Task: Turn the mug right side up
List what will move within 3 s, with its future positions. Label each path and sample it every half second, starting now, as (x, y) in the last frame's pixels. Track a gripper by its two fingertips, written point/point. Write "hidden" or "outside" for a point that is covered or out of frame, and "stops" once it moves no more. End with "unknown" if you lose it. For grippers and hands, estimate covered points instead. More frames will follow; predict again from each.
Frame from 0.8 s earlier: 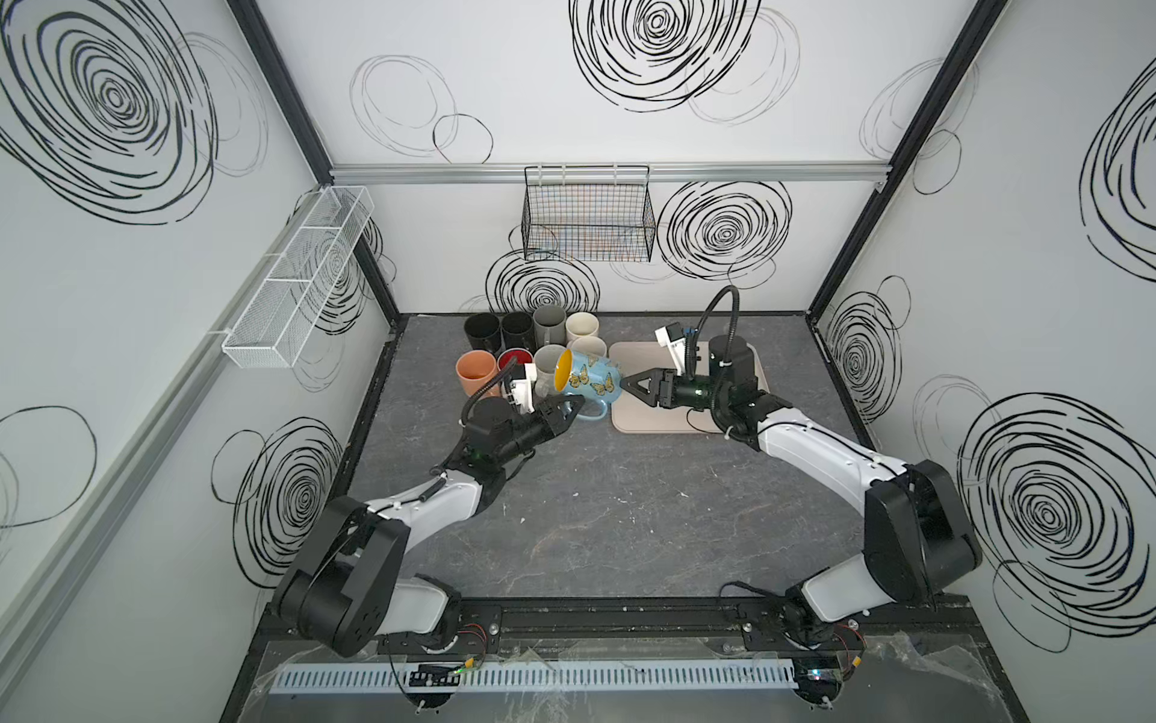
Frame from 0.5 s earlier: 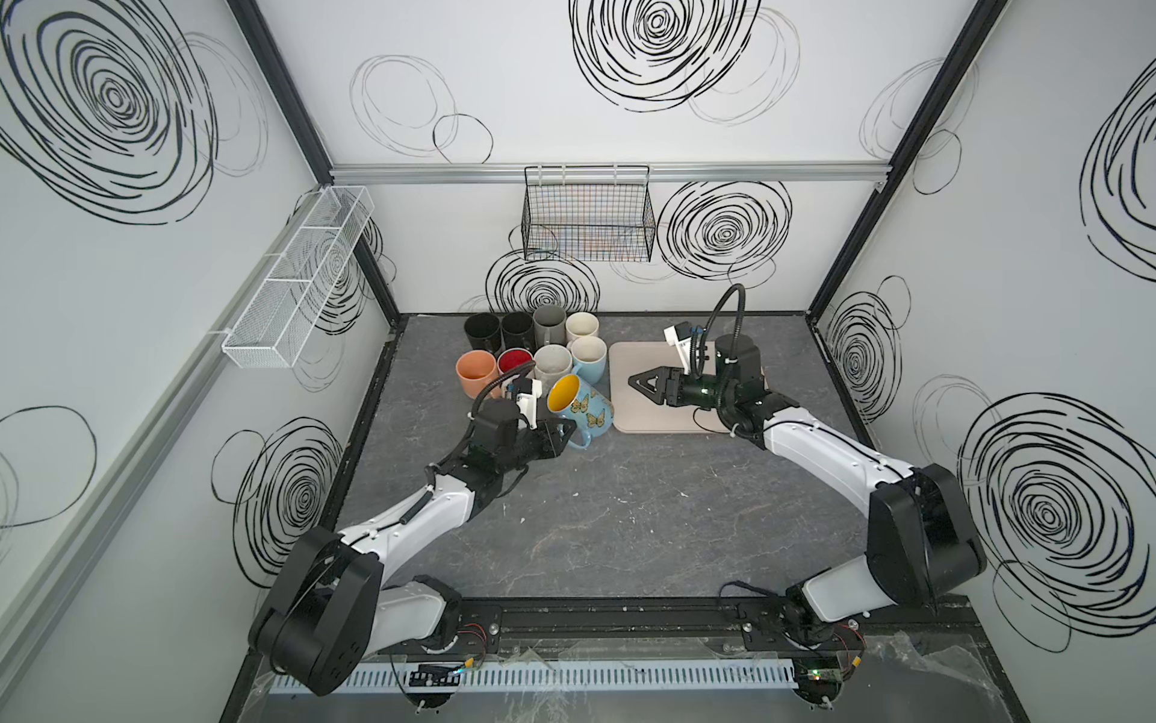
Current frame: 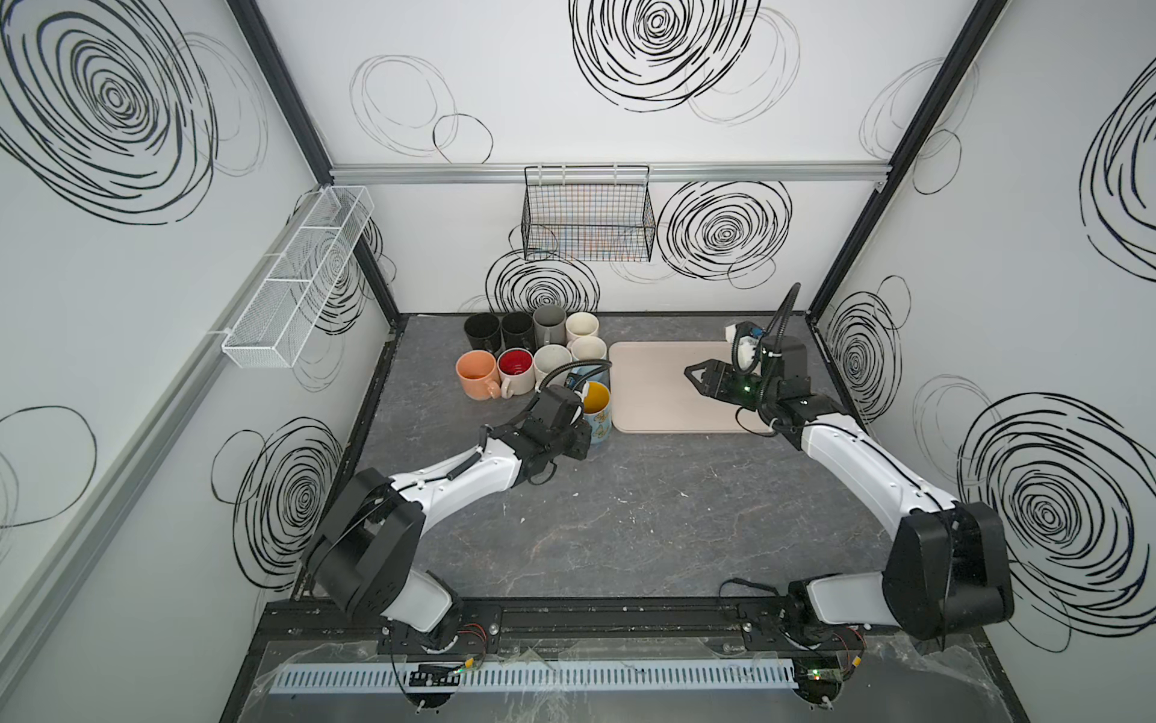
robot's left gripper: (577, 424)/(585, 426) (580, 412)/(587, 414) (569, 384)/(593, 389) (462, 358)/(509, 357) (418, 438)/(465, 423) (420, 432)/(466, 419) (425, 422)/(470, 411)
robot's right gripper: (686, 372)/(702, 376) (728, 368)/(752, 372) (776, 367)/(827, 378) (823, 367)/(879, 386) (776, 417)/(822, 428) (763, 414)/(807, 422) (754, 405)/(797, 412)

